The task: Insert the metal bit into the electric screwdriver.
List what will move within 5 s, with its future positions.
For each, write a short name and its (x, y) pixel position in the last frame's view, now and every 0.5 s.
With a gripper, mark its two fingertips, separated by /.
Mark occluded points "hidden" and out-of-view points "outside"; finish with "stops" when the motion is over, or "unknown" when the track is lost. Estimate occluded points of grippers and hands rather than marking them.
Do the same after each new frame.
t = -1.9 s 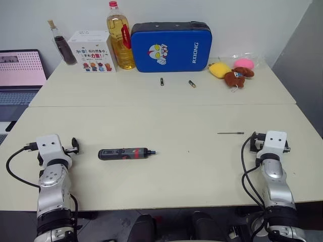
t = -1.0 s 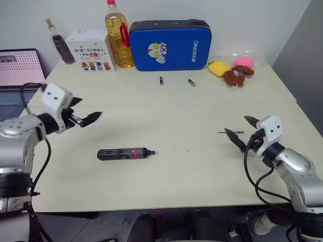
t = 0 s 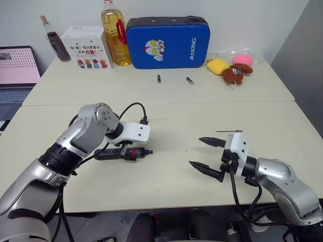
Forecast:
dark gray electric screwdriver: (123, 154) (123, 154) (123, 154) (122, 153) (130, 142) (163, 102) (157, 110) (155, 114) (158, 114) (155, 114) (155, 114)
left gripper: (127, 143)/(136, 160) (129, 145)/(137, 163) (131, 146)/(139, 165) (134, 148)/(139, 162) (143, 135)/(147, 146) (171, 83)/(178, 91) (156, 93)/(167, 99) (151, 98)/(163, 102) (153, 97)/(165, 101) (150, 98)/(162, 102) (150, 98)/(162, 102)
right gripper: (189, 161)/(198, 139) (187, 159)/(198, 138) (186, 158)/(197, 137) (186, 156)/(197, 136) (187, 151)/(199, 130) (186, 121)/(202, 100) (187, 113)/(204, 98) (200, 118)/(212, 104) (227, 133)/(227, 116) (235, 141)/(232, 124) (232, 137)/(232, 131)

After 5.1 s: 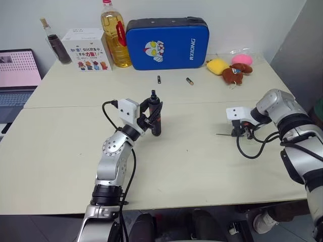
dark gray electric screwdriver: (155, 114) (163, 108) (171, 101) (174, 102) (176, 108) (183, 112) (184, 119) stops
thin metal bit: (230, 135) (211, 98) (192, 61) (179, 43) (175, 51) (192, 50) (192, 67) (193, 72) (191, 75) stops
left gripper: (150, 98)/(163, 102) (158, 91)/(170, 95) (166, 83)/(178, 88) (169, 85)/(182, 89) (172, 91)/(184, 95) (182, 94)/(193, 101) (183, 102)/(195, 109) stops
right gripper: (232, 136)/(232, 133) (211, 102)/(212, 99) (191, 68)/(192, 64) (177, 52)/(178, 49) (173, 59)/(174, 55) (189, 58)/(190, 55) (189, 74)/(191, 71) (190, 78)/(191, 76) (189, 81)/(190, 79) stops

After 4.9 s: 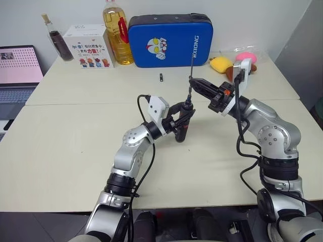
dark gray electric screwdriver: (185, 120) (185, 126) (187, 132) (186, 134) (186, 135) (186, 136) (186, 138) (187, 139) (188, 140) (189, 139) (190, 137)
thin metal bit: (191, 75) (191, 81) (193, 88) (199, 90) (199, 93) (199, 96) (197, 100) (198, 102) (198, 103) (196, 100) (200, 86)
left gripper: (184, 103)/(195, 109) (184, 109)/(195, 116) (186, 114)/(198, 122) (185, 116)/(196, 124) (186, 118)/(197, 127) (187, 119)/(197, 129) (187, 122)/(197, 133) (189, 124)/(198, 135) (190, 124)/(199, 136) (191, 123)/(201, 134) (192, 120)/(202, 132)
right gripper: (189, 81)/(190, 79) (189, 87)/(190, 85) (191, 95)/(193, 92) (194, 99)/(196, 96) (194, 103)/(196, 100) (194, 106)/(196, 103) (194, 111)/(195, 108) (195, 113)/(196, 109) (196, 113)/(197, 110) (195, 110)/(196, 107) (198, 97)/(199, 93)

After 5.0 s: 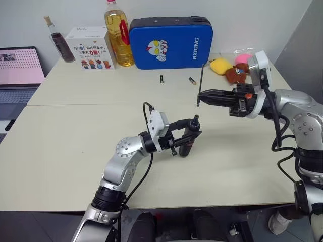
dark gray electric screwdriver: (190, 137) (182, 111) (183, 96) (192, 97) (192, 98) stops
thin metal bit: (200, 86) (202, 50) (206, 44) (204, 48) (201, 57) (201, 58) (201, 58) (201, 60) (202, 65) stops
left gripper: (192, 120)/(202, 132) (182, 94)/(193, 102) (181, 82)/(192, 88) (190, 83)/(201, 87) (190, 84)/(201, 89) stops
right gripper: (198, 97)/(199, 93) (199, 62)/(200, 59) (202, 57)/(204, 54) (199, 60)/(201, 58) (197, 68)/(198, 66) (196, 69)/(198, 67) (196, 70)/(197, 67) (195, 71)/(197, 68) stops

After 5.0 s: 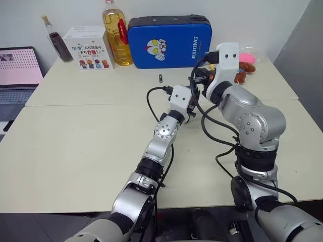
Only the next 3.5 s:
dark gray electric screwdriver: (191, 100) (193, 101) (194, 100) (195, 100) (153, 92) (135, 118) (136, 128) (135, 131)
thin metal bit: (201, 63) (201, 67) (202, 65) (204, 64) (163, 50) (166, 99) (172, 123) (173, 128)
left gripper: (189, 86)/(200, 91) (190, 87)/(201, 92) (191, 86)/(202, 92) (193, 86)/(204, 92) (153, 75)/(163, 82) (144, 105)/(150, 116) (143, 110)/(144, 129) (130, 103)/(133, 123)
right gripper: (195, 72)/(197, 69) (195, 78)/(197, 75) (194, 63)/(199, 60) (210, 62)/(214, 59) (206, 93)/(218, 80) (188, 138)/(200, 116) (187, 139)/(199, 118) (191, 138)/(202, 118)

